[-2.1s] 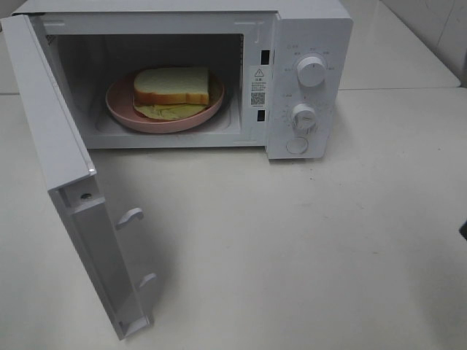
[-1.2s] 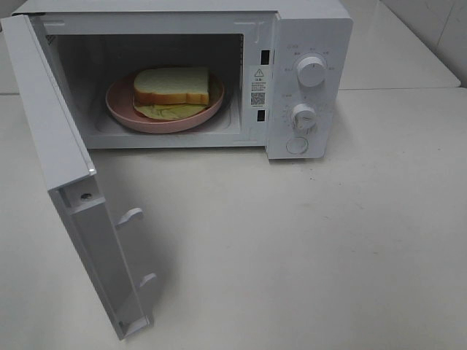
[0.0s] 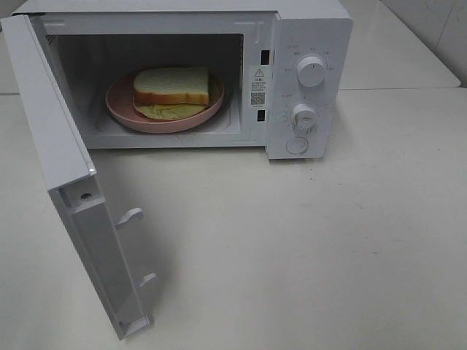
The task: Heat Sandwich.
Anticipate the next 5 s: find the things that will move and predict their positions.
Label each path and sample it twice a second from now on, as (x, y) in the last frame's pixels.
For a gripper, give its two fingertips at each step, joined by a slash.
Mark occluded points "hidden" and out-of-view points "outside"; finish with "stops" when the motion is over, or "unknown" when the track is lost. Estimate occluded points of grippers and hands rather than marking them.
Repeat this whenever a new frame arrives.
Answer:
white microwave door: (70, 165) (70, 165) (70, 165) (70, 165) (70, 165) (70, 165) (70, 165) (70, 165) (70, 165) (93, 153) (116, 130)
left gripper: outside outside outside outside outside outside outside outside outside (55, 113)/(60, 120) (109, 93)/(115, 98)

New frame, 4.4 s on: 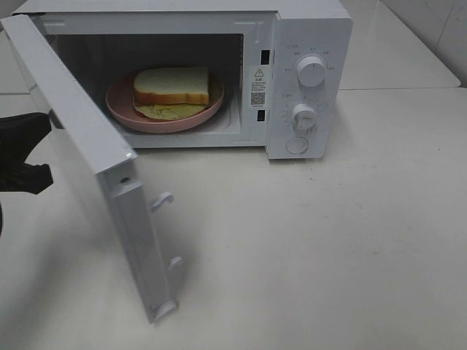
white microwave door: (89, 157) (111, 135) (133, 112) (151, 93) (152, 91) stops
left gripper: (44, 117)/(49, 125) (98, 97)/(104, 102) (152, 77)/(159, 80) (203, 62)/(212, 64) (219, 66)/(228, 67) (220, 66)/(229, 67) (220, 66)/(230, 67) (216, 99)/(225, 101) (210, 140)/(220, 143) (221, 204)/(231, 209) (120, 184)/(127, 187)

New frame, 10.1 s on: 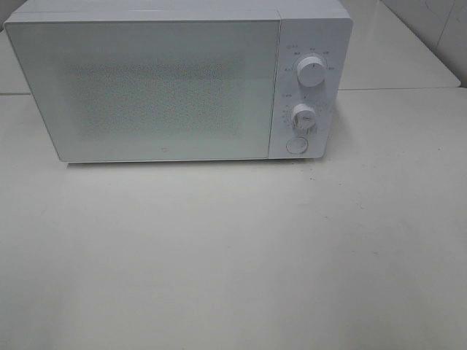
right gripper: outside outside outside (437, 93)/(443, 86) (408, 103)/(415, 97) (376, 117)/(384, 113) (342, 133)/(351, 130) (306, 143)/(317, 143) (306, 146)/(318, 146) (295, 133)/(318, 132) (285, 122)/(318, 122)

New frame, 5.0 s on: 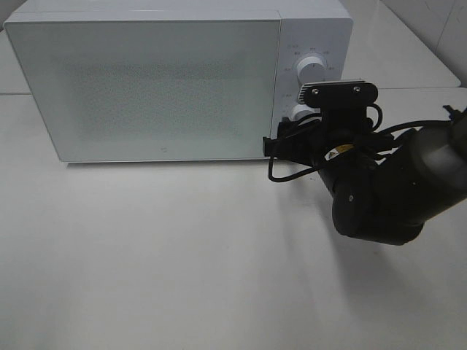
right gripper: (285, 122)/(318, 122) (282, 121)/(320, 120) (287, 119)/(319, 119) (291, 117)/(315, 117) (291, 117)/(315, 117) (293, 112)/(314, 123) (298, 107)/(309, 127) (303, 105)/(304, 129) (303, 105)/(303, 129) (303, 104)/(302, 130) (304, 102)/(301, 135)

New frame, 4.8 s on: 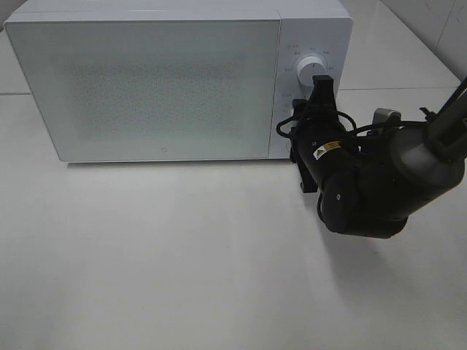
right gripper: (304, 104)/(302, 130) (304, 98)/(299, 142) (303, 95)/(301, 145) (294, 107)/(294, 150) (282, 175)/(283, 189) (308, 256)/(314, 246) (385, 261)/(389, 250) outside outside outside outside

